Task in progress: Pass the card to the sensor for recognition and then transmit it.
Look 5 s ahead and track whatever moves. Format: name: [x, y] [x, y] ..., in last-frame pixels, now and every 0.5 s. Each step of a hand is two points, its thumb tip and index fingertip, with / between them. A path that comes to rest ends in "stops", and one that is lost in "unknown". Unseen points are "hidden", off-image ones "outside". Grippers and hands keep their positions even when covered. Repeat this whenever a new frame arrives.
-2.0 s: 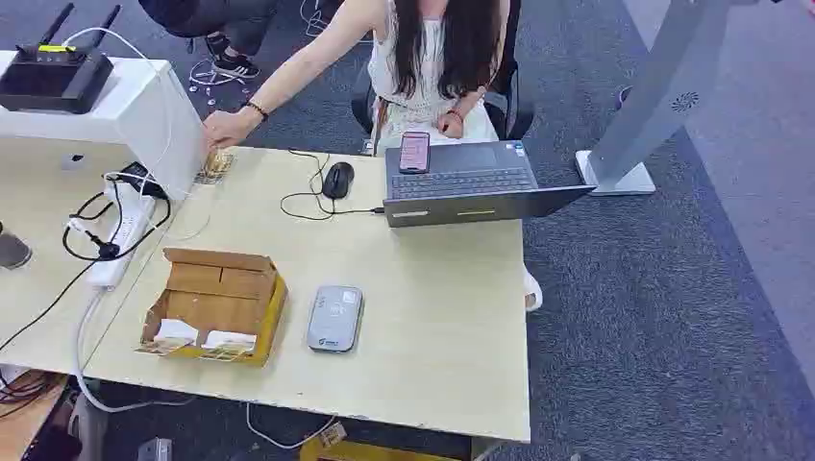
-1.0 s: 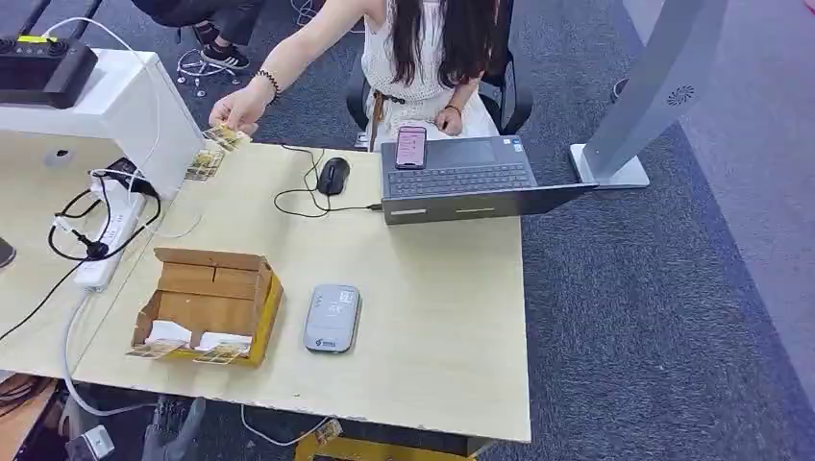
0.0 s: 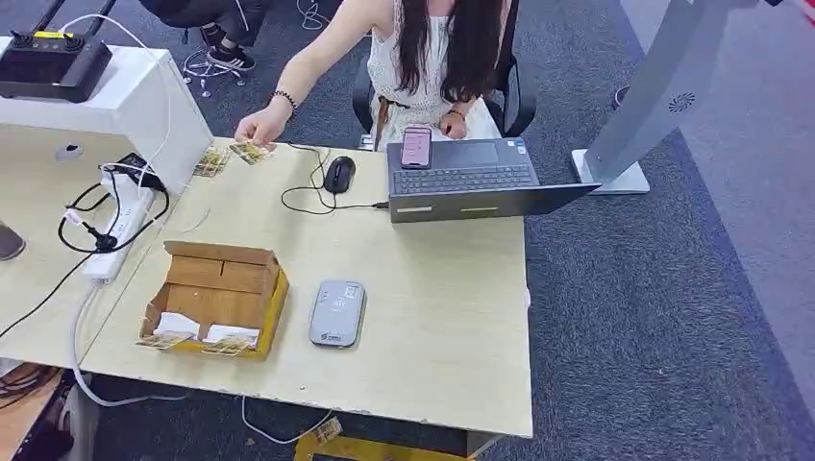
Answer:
yellow printed card: [250, 152] [255, 149] [259, 136] [263, 124] [273, 116] hidden hidden hidden hidden hidden hidden
left robot hand: outside [145, 439]/[108, 448] [199, 314]/[159, 275] [252, 188]/[209, 102] [287, 131]/[253, 47] [278, 136]/[261, 92] [295, 167]/[288, 140] [327, 217]/[325, 191] [360, 267]/[363, 242] [368, 290]/[373, 266] [354, 270]/[358, 246]
human hand on the left: [256, 143]/[238, 140] [260, 141]/[242, 139] [262, 129]/[245, 131] [265, 117]/[248, 123] [270, 115]/[257, 122] [275, 131]/[264, 137] [275, 142]/[265, 147] [274, 150]/[263, 154] [272, 158]/[262, 161] stops

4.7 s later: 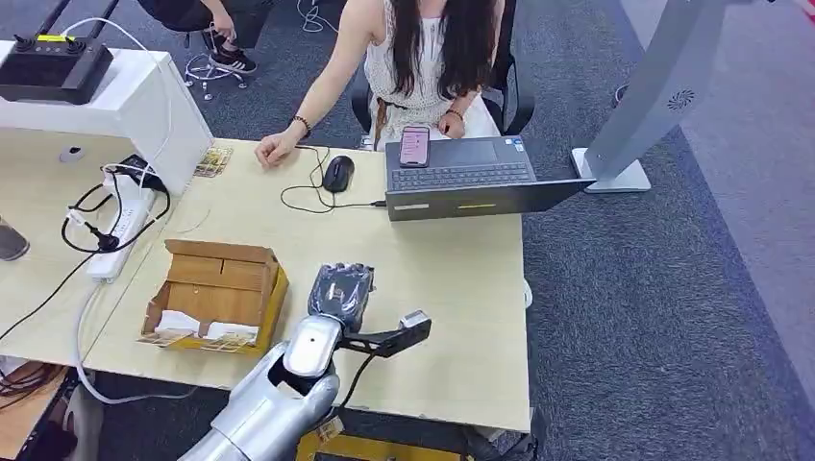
left robot hand: [364, 292]/[369, 269] [348, 255]/[350, 231] [331, 219]/[330, 194] [315, 182]/[311, 157] [304, 160]/[294, 114] [316, 183]/[301, 109] [314, 287]/[308, 209] [285, 358]/[282, 284] [265, 367]/[258, 293] [255, 366]/[245, 293] [244, 364]/[232, 292]
human hand on the left: [271, 162]/[262, 166] [277, 158]/[268, 163] [282, 154]/[274, 160] [288, 150]/[280, 157] [291, 145]/[281, 148] [272, 149]/[259, 151] [289, 159]/[275, 161] [328, 168]/[312, 169] [341, 173]/[324, 173] stops

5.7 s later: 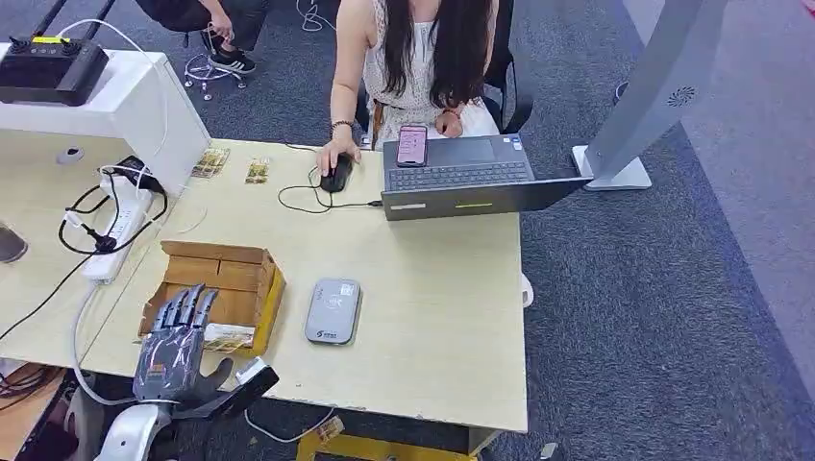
yellow printed card: hidden [155, 341] [145, 359] hidden hidden hidden [148, 363] stops
open yellow cardboard box: [211, 301] [211, 303] [206, 317] [207, 322] stops
left robot hand: [229, 362]/[214, 292] [221, 355]/[227, 328] [210, 352]/[217, 329] [208, 308]/[211, 285] [238, 186]/[241, 167] [224, 197]/[201, 134] [202, 319]/[177, 255] [164, 371]/[152, 307] [133, 391]/[126, 324] [125, 396]/[120, 327] [126, 391]/[117, 322]
human hand on the left: [335, 167]/[323, 174] [334, 167]/[323, 174] [329, 167]/[320, 177] [323, 169]/[317, 180] stops

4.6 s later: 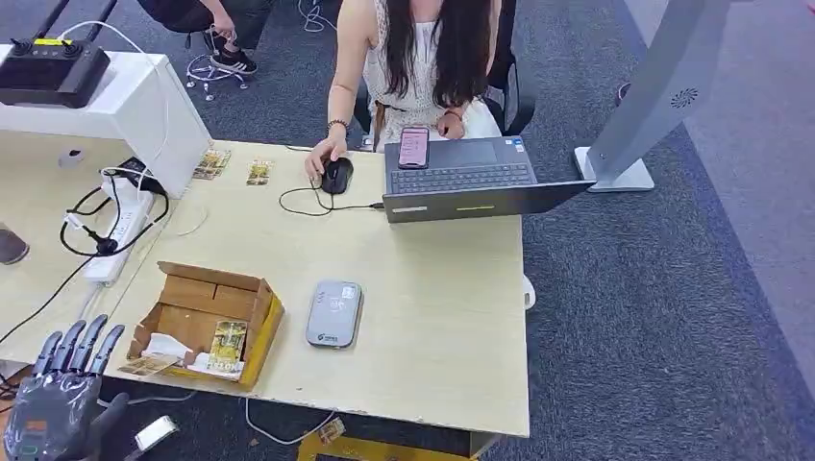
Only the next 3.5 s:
left robot hand: [125, 396]/[121, 327] [126, 390]/[116, 321] [129, 394]/[121, 325] [148, 384]/[142, 315] [150, 375]/[149, 327] [145, 356]/[148, 335] [149, 290]/[149, 270] [154, 224]/[151, 205]
human hand on the left: [321, 171]/[315, 182] [321, 171]/[315, 182] [321, 171]/[315, 182] [321, 171]/[315, 182] [321, 171]/[315, 182] [312, 169]/[306, 183] [267, 158]/[263, 185] [223, 148]/[221, 187]

